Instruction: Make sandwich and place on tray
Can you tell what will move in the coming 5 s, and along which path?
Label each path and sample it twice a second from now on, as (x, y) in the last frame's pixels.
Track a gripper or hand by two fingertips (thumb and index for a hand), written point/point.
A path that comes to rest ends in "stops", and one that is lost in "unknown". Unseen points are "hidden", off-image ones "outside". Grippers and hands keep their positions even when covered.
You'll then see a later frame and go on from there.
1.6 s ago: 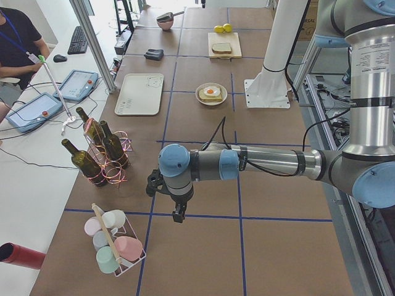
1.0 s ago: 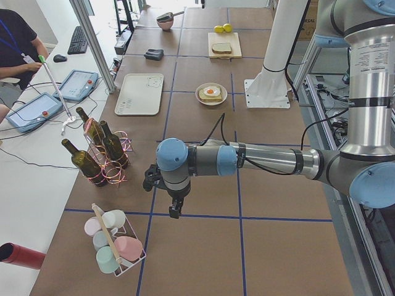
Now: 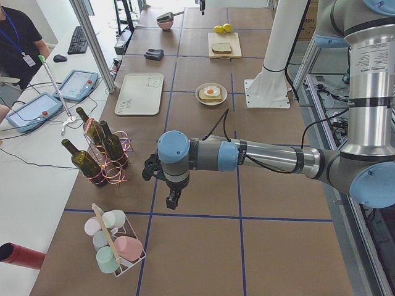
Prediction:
plain bread slice: (222, 47) (222, 47) (222, 47) (222, 47) (222, 47) (222, 47) (222, 47) (222, 47) (219, 52) (215, 58) (212, 68)
left gripper: (170, 208)/(172, 207) (169, 205)/(171, 203) (167, 202)/(170, 200) (167, 200)/(170, 198) (167, 199)/(169, 197) (167, 198)/(169, 196) stops
right gripper: (202, 15)/(202, 14) (208, 25)/(208, 23) (213, 36)/(213, 33) (217, 41)/(217, 38) (220, 44)/(220, 41) (222, 47)/(222, 44) (222, 46)/(222, 43) (222, 46)/(222, 43) (219, 50)/(219, 47) (216, 55)/(216, 52) (213, 65)/(213, 62)
human hand on the left: outside outside (39, 64)/(41, 67) (38, 61)/(42, 64) (36, 56)/(42, 60) (36, 54)/(43, 57) (38, 54)/(44, 56) (40, 54)/(46, 55) (40, 56)/(45, 58) (39, 59)/(44, 61) (33, 48)/(39, 50)

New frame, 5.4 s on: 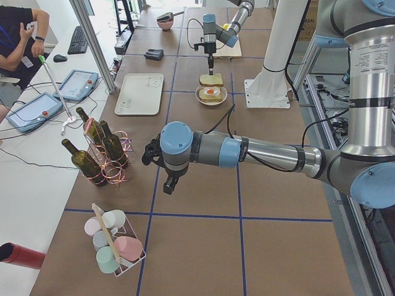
plain bread slice: (211, 80) (211, 85) (211, 89) (211, 89) hidden hidden hidden hidden hidden (190, 74) (177, 77)
round white plate: (211, 94) (211, 94) (211, 94) (211, 94) (211, 94) (211, 94) (211, 93) (211, 92) (211, 91) (197, 82) (178, 82)
bread slice with fried egg: (210, 94) (210, 94) (210, 94) (210, 94) hidden hidden hidden hidden hidden (191, 78) (177, 81)
left gripper: (167, 194)/(170, 192) (167, 192)/(169, 190) (167, 189)/(169, 188) (170, 168)/(172, 166) (182, 143)/(183, 141) (194, 119)/(194, 116) (203, 99)/(203, 96) (204, 98)/(204, 95) (204, 96)/(204, 93) (196, 88)/(196, 84) (180, 87)/(180, 84)
right gripper: (211, 76)/(211, 73) (211, 81)/(211, 78) (212, 86)/(212, 82) (210, 83)/(210, 80) (204, 65)/(204, 63) (198, 48)/(199, 45) (193, 34)/(195, 32) (194, 32)/(195, 30) (195, 30)/(196, 28) stops
human hand on the left: (22, 23)/(33, 27) (22, 23)/(23, 22) (22, 24)/(13, 17) (23, 25)/(12, 20) (23, 25)/(11, 20) (22, 25)/(11, 19) (23, 25)/(11, 19) (24, 25)/(14, 19) (26, 26)/(16, 18) (30, 28)/(31, 27) (34, 38)/(39, 40)

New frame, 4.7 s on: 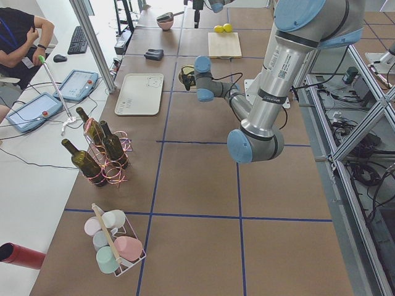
plain bread slice: (190, 74) (170, 79) (150, 84) (140, 86) stops
round white plate: (191, 78) (171, 84) (151, 89) (141, 92) stops
bread slice with fried egg: (191, 78) (171, 83) (150, 89) (140, 91) stops
left gripper: (193, 84)/(193, 81) (174, 89)/(174, 86) (156, 94)/(156, 91) (146, 96)/(146, 93) (145, 97)/(145, 93) (145, 99)/(145, 94) (153, 123)/(154, 120) (162, 147)/(164, 145) (162, 170)/(166, 169) (157, 191)/(163, 191) (158, 202)/(164, 202)
right gripper: (196, 28)/(196, 27) (196, 28)/(197, 26) (196, 27)/(197, 25) (196, 27)/(197, 25) (196, 27)/(197, 25) (196, 26)/(197, 24) (195, 23)/(196, 21) (195, 19)/(195, 17) (196, 15)/(196, 13) (200, 11)/(200, 9) (201, 10)/(201, 8)
human hand on the left: (32, 28)/(38, 31) (35, 43)/(39, 45) (38, 58)/(41, 60) (39, 65)/(41, 67) stops
human hand on the right: (33, 59)/(35, 65) (36, 58)/(38, 64) (39, 58)/(41, 62) stops

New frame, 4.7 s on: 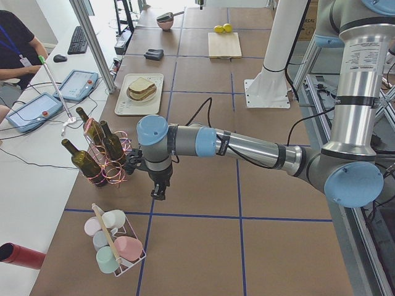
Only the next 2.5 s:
left gripper: (155, 199)/(162, 199) (159, 203)/(165, 203) (163, 208)/(169, 208) (167, 213)/(172, 211) (172, 214)/(176, 212) (177, 216)/(179, 213)

